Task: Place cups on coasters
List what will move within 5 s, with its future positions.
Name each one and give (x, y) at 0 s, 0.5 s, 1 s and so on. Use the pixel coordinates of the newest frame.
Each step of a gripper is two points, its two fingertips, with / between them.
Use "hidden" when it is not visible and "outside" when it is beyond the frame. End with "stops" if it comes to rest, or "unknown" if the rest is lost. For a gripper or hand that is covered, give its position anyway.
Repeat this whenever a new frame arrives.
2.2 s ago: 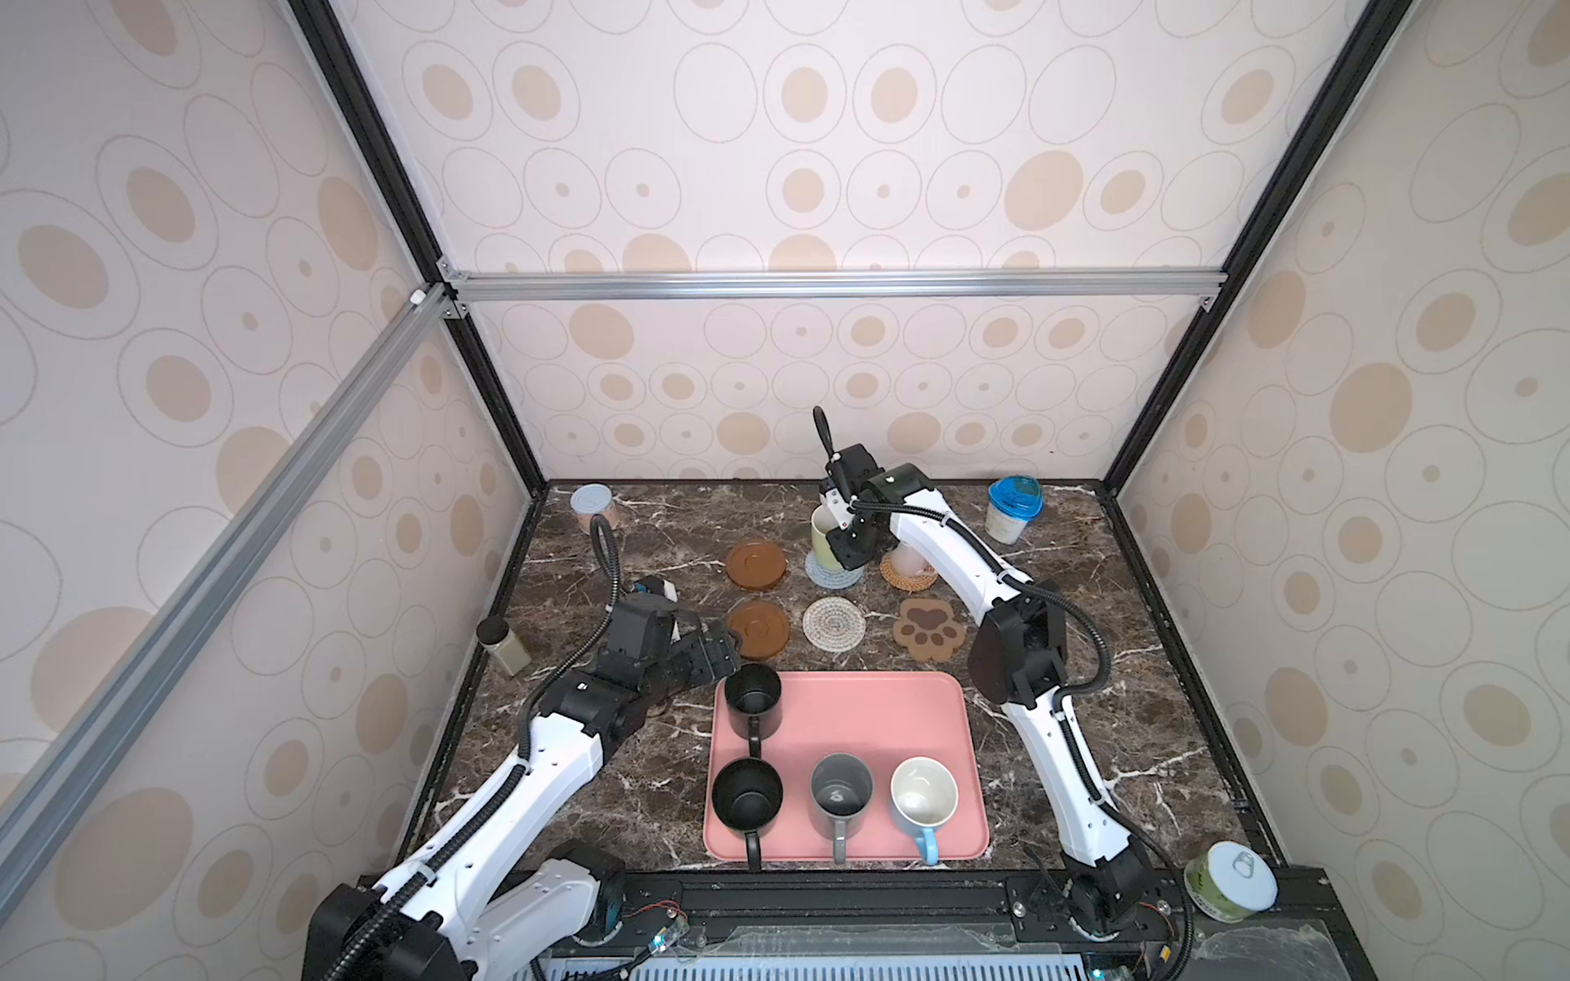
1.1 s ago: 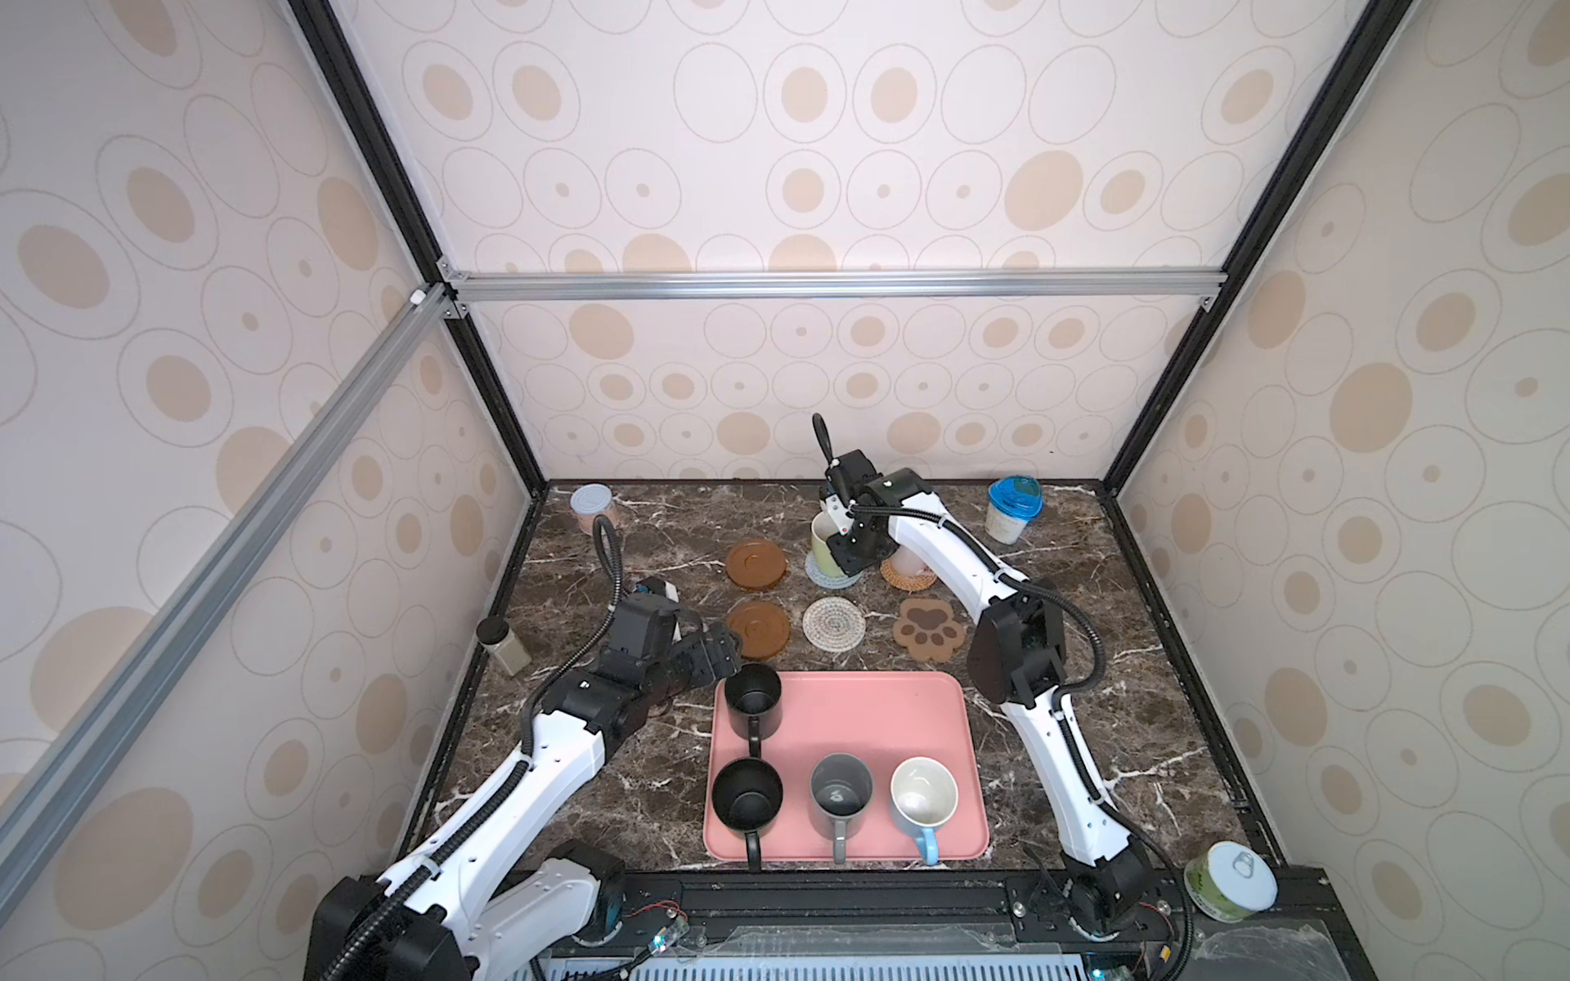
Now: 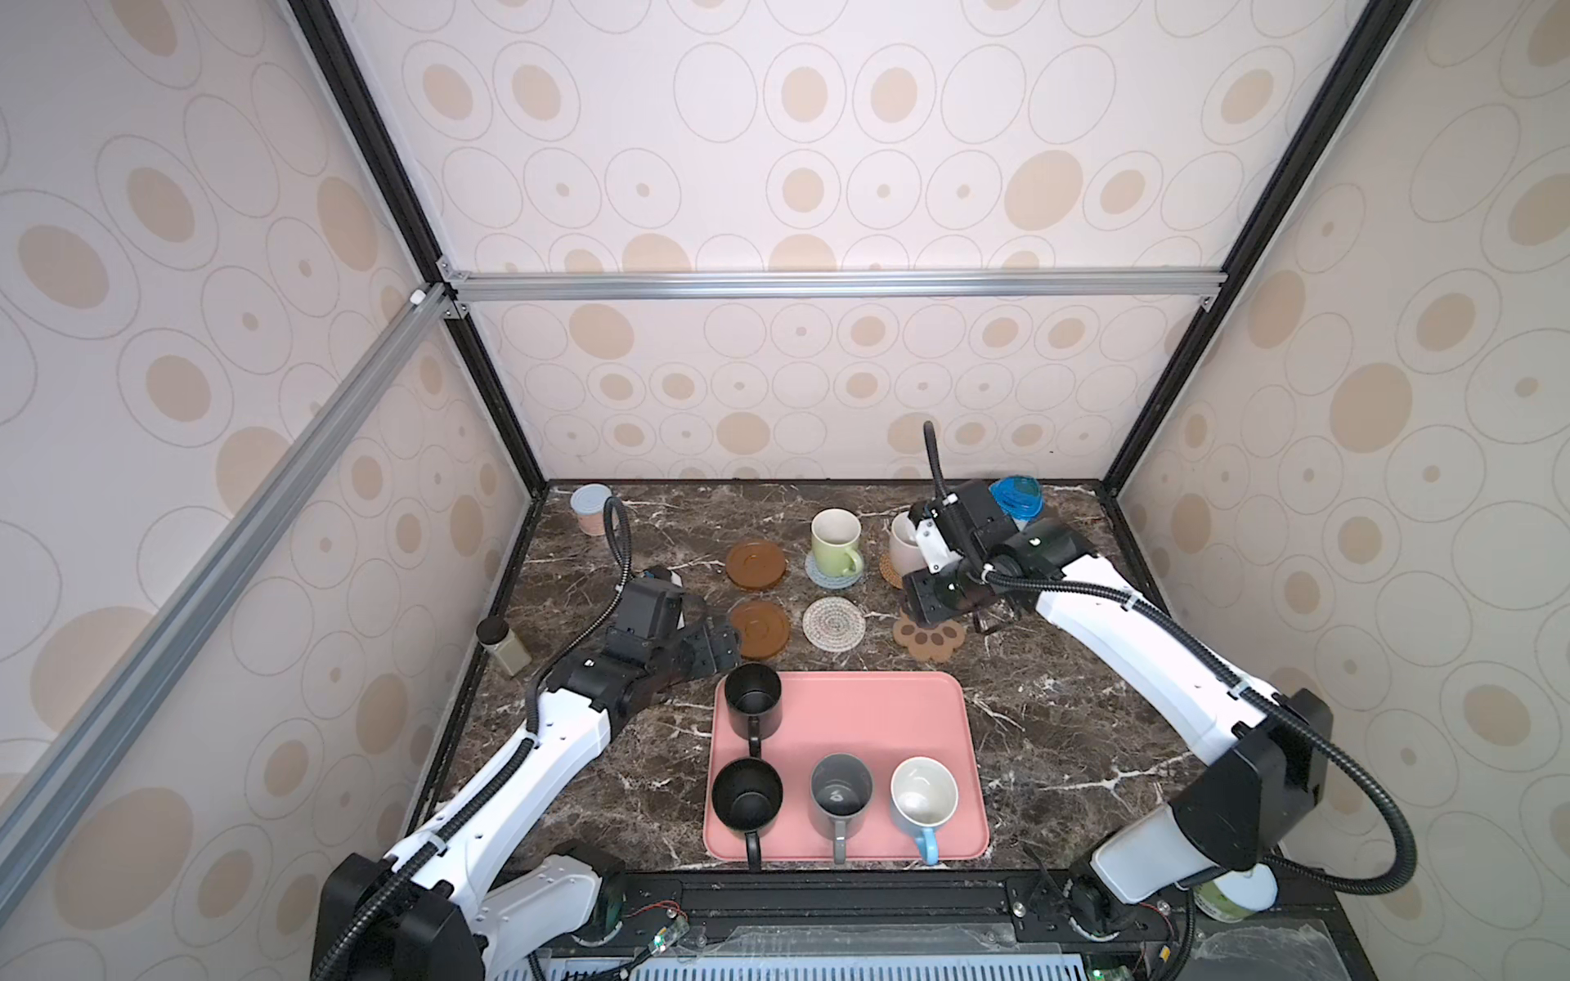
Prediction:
left gripper: (731, 628)/(736, 662) (755, 655)/(756, 688) (777, 683)/(773, 714) (789, 712)/(773, 737) (774, 737)/(743, 743) (770, 738)/(742, 741) (768, 738)/(743, 740) (765, 738)/(744, 738) stops
right gripper: (915, 620)/(935, 611) (927, 644)/(936, 625) (937, 665)/(937, 638) (935, 672)/(933, 645) stops

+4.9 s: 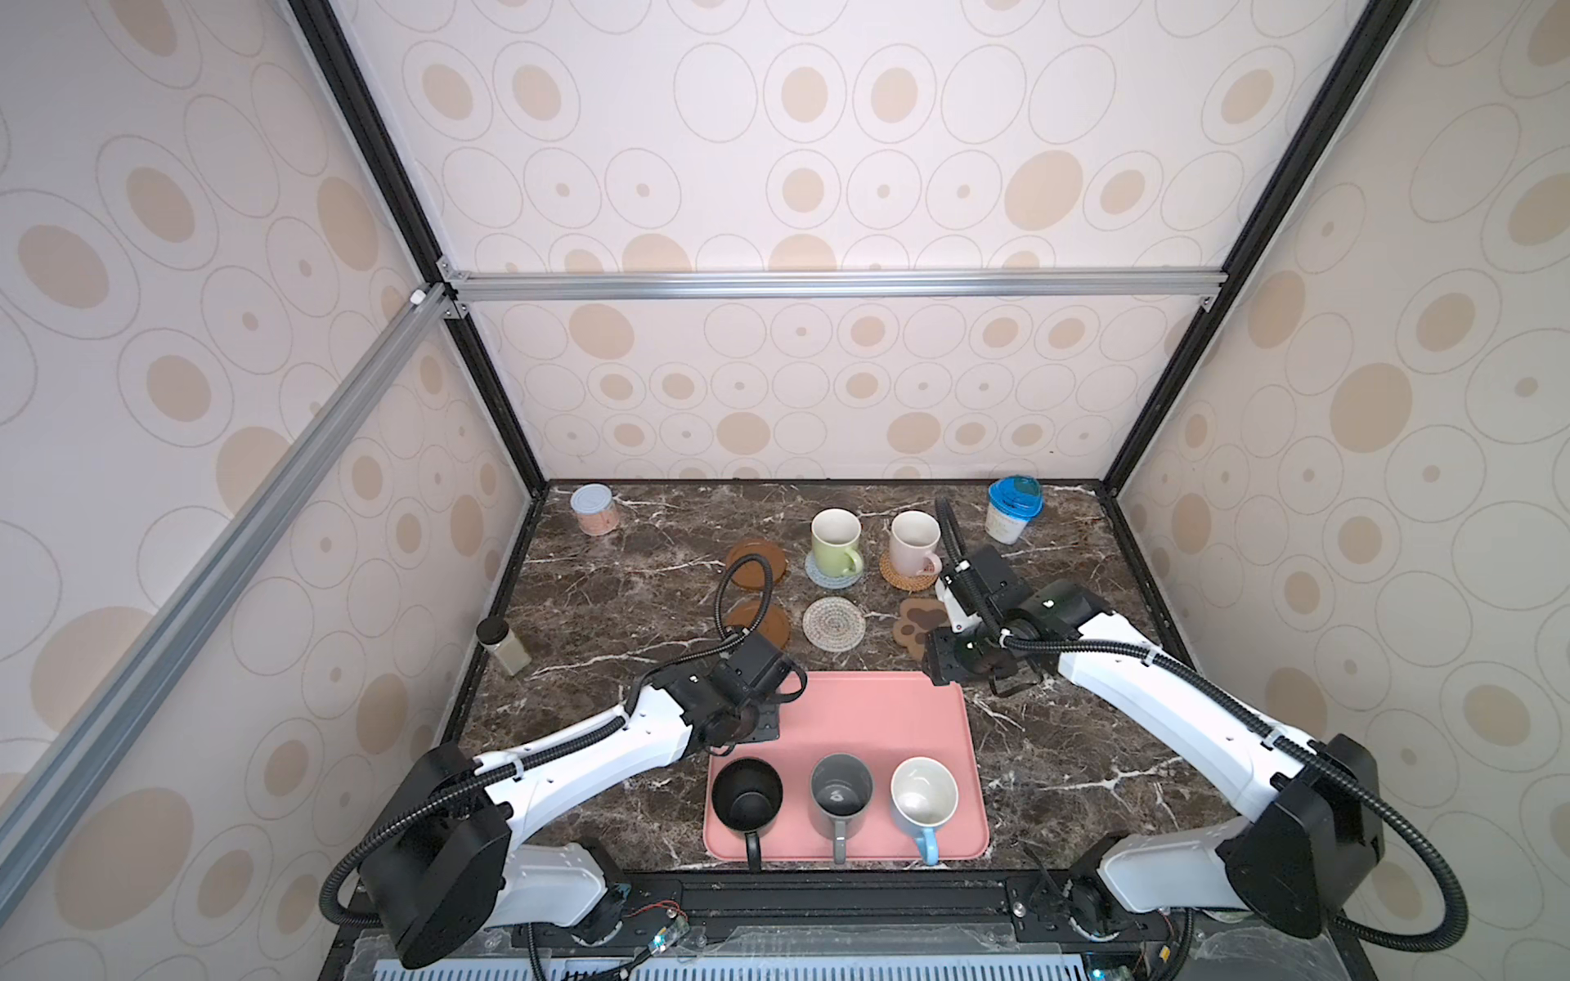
left gripper: (756, 733)/(746, 733) (756, 726)/(746, 726) (763, 699)/(753, 699) (766, 646)/(756, 646) (775, 594)/(765, 594) (776, 584)/(766, 584) stops
right gripper: (932, 679)/(930, 652) (932, 679)/(930, 652) (932, 682)/(930, 655) (937, 687)/(934, 660) (937, 697)/(932, 670) (939, 699)/(934, 672) (941, 701)/(937, 674) (943, 701)/(938, 674) stops

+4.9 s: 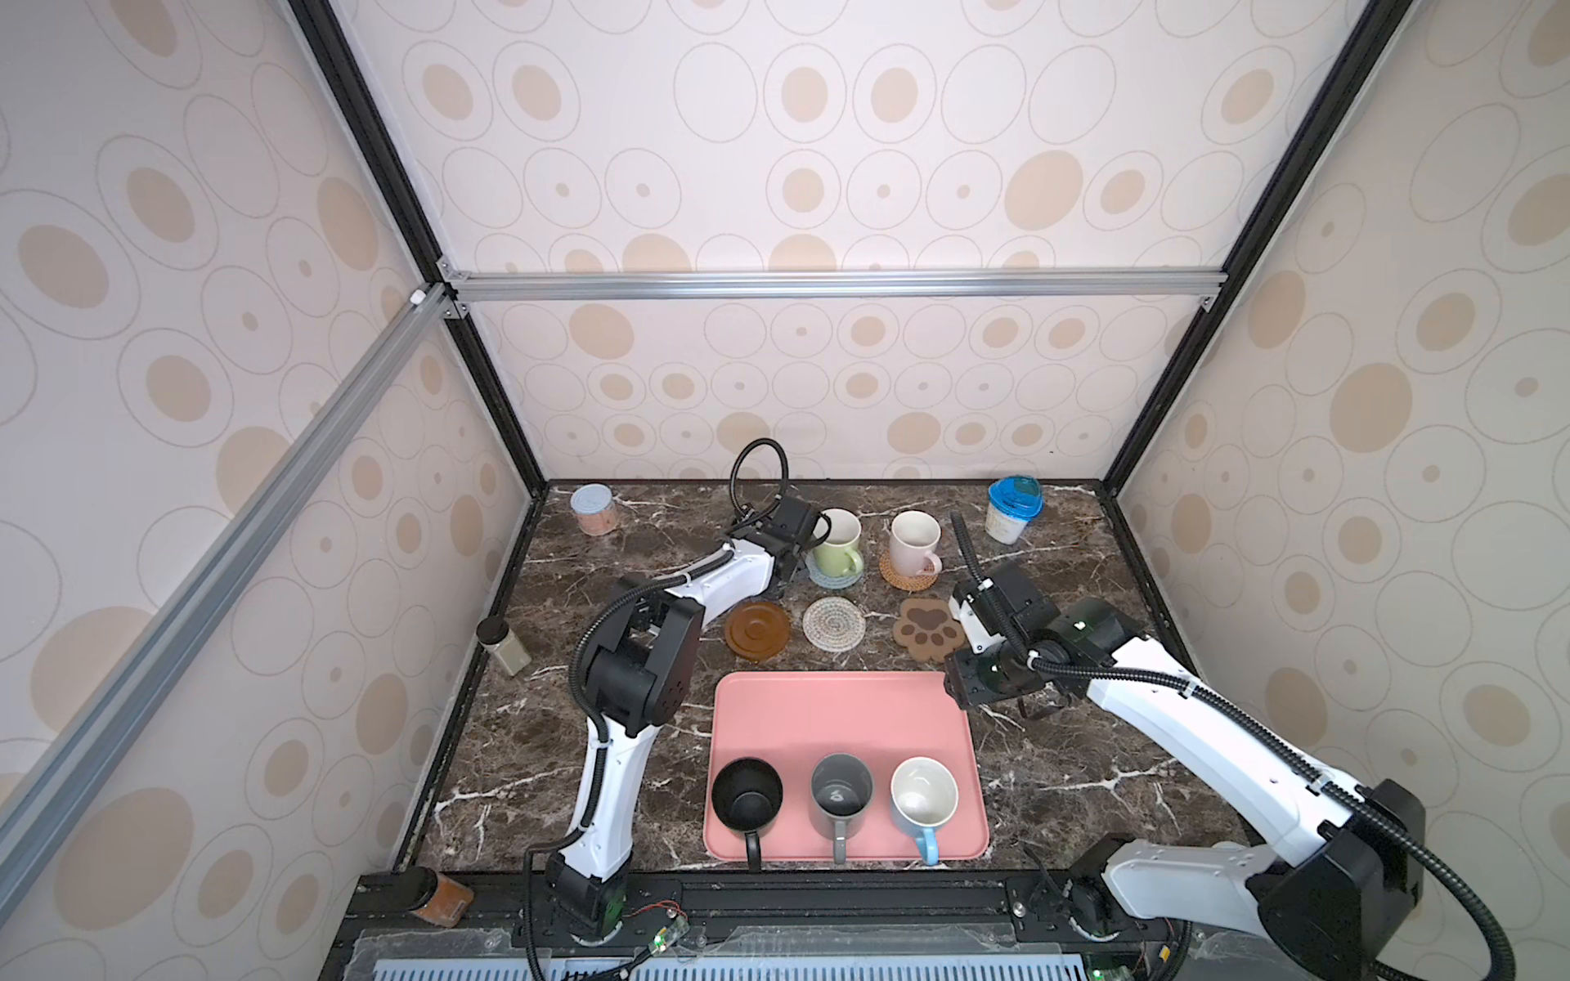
left gripper: (785, 581)/(763, 576) (785, 581)/(761, 576) (781, 583)/(756, 579) (781, 594)/(756, 604) (774, 607)/(758, 627) (769, 614)/(756, 638) stops
right gripper: (954, 704)/(949, 677) (957, 704)/(952, 677) (974, 701)/(969, 673) (994, 716)/(989, 686) (991, 755)/(986, 726) (967, 812)/(959, 785) (937, 846)/(944, 827) (921, 857)/(947, 852) (918, 858)/(945, 853) (917, 854)/(938, 852) (917, 840)/(929, 839)

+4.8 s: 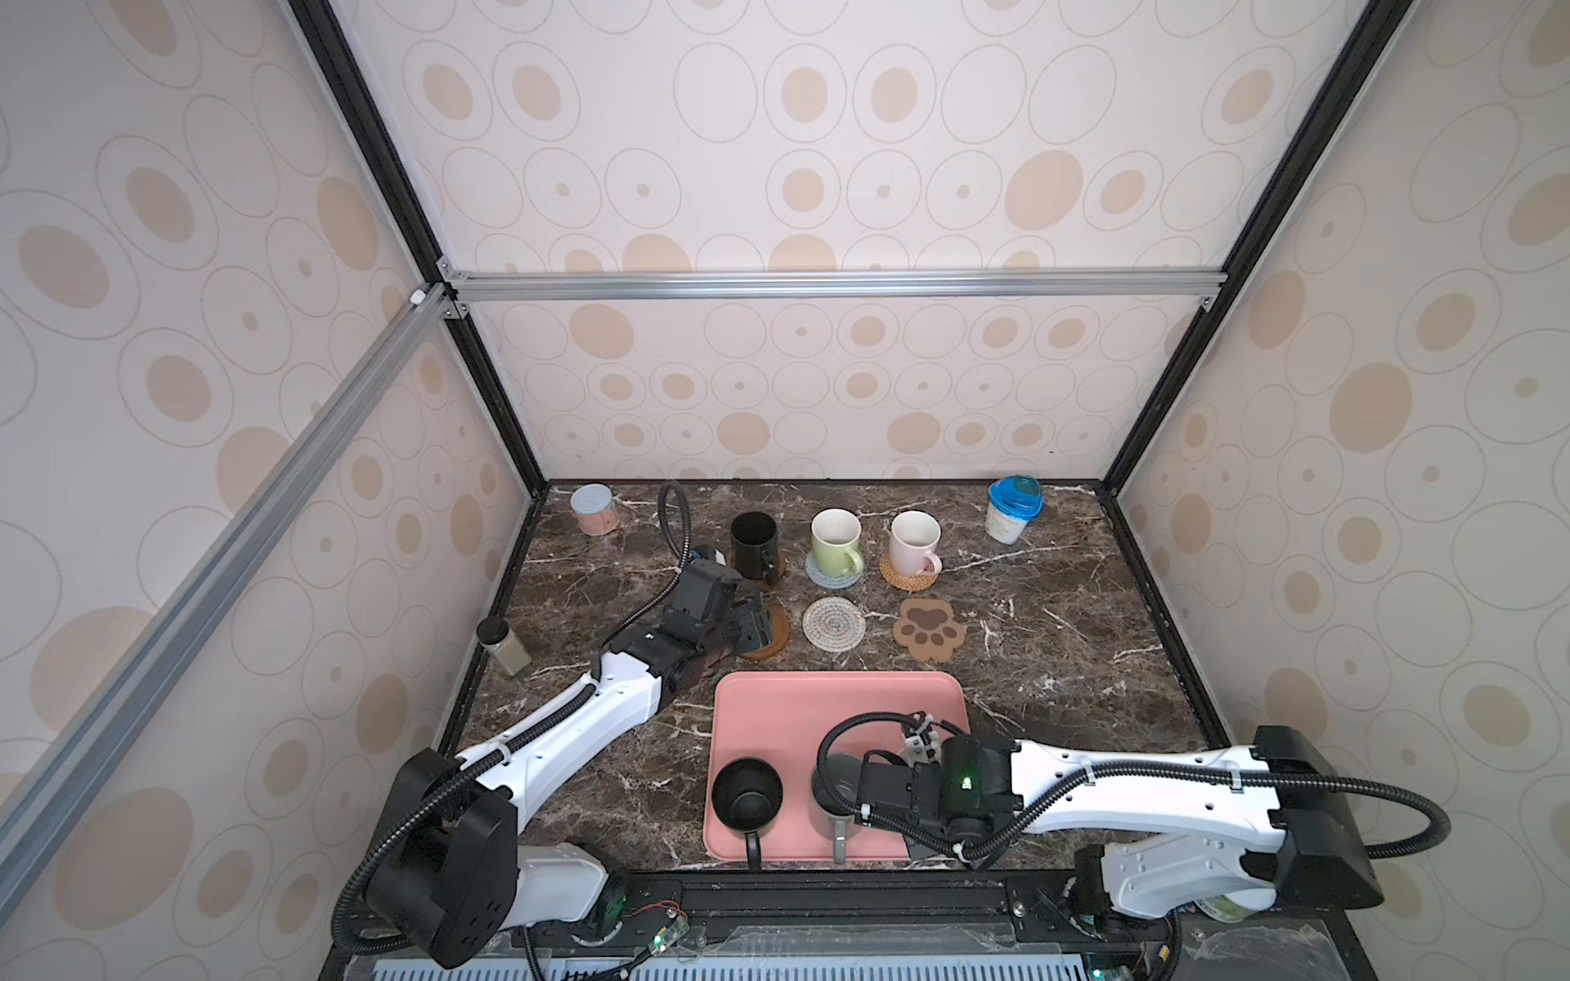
right gripper: (920, 849)/(932, 849) (913, 826)/(925, 824) (910, 819)/(922, 817) (908, 815)/(920, 813) (913, 801)/(925, 798) (919, 784)/(931, 780) (925, 768)/(937, 763) (937, 699)/(948, 693) (942, 650)/(952, 643) stops

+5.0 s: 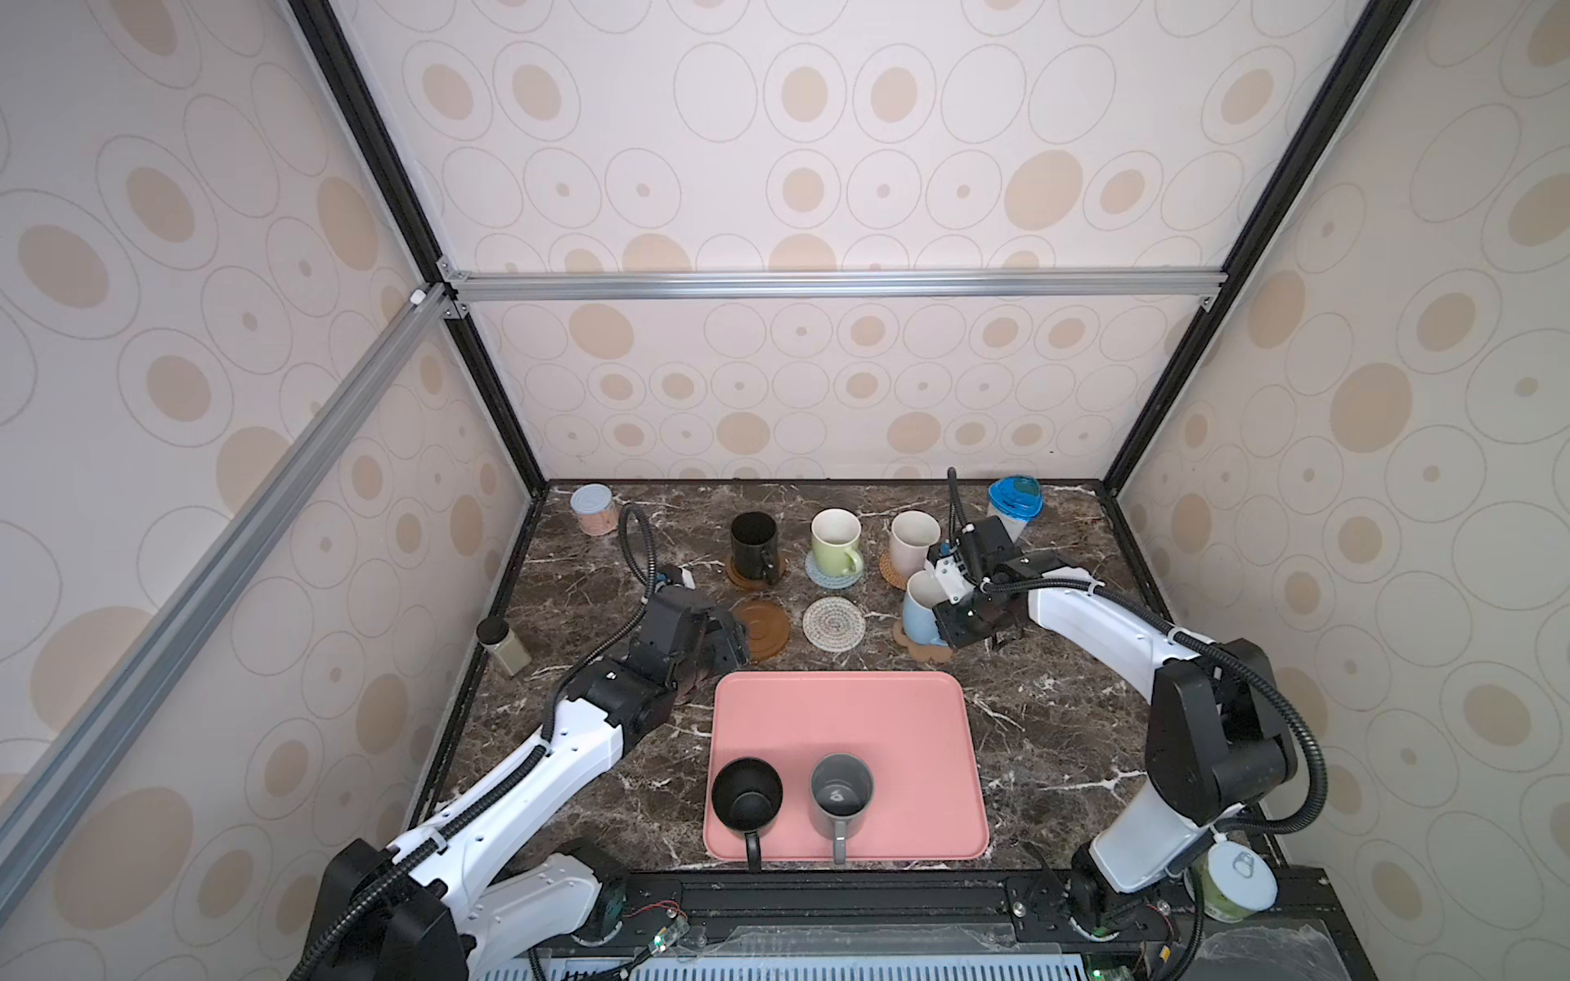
right gripper: (947, 640)/(957, 633) (947, 643)/(957, 635) (948, 640)/(958, 633) (949, 638)/(959, 630) (949, 638)/(959, 630) (947, 643)/(962, 628) (947, 643)/(964, 628) (961, 626)/(975, 609) (977, 627)/(984, 606) (961, 682)/(958, 655) (896, 775)/(901, 755)

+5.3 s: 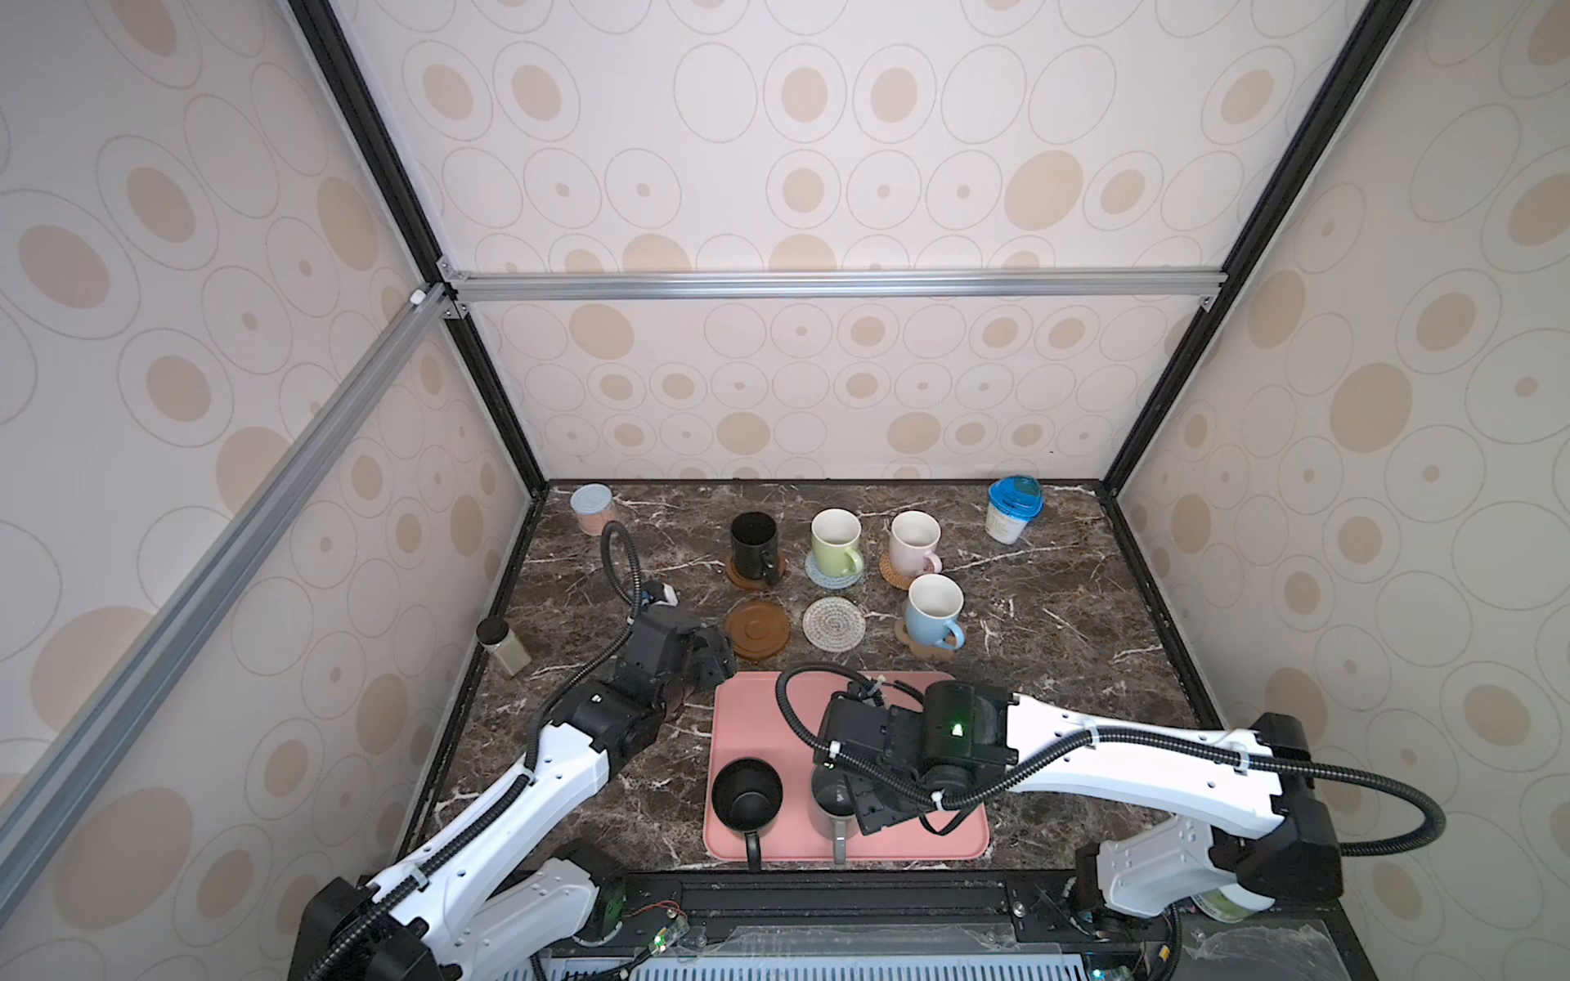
gray mug: (841, 792) hidden hidden hidden hidden hidden hidden hidden hidden hidden (829, 611)
right gripper: (861, 831)/(883, 822) (846, 843)/(871, 833) (832, 854)/(859, 844) (831, 854)/(856, 846) (833, 851)/(853, 845) (835, 849)/(850, 845) (836, 846)/(846, 844) (849, 834)/(859, 829) (851, 781)/(860, 775) (850, 718)/(859, 711) (849, 655)/(859, 647)

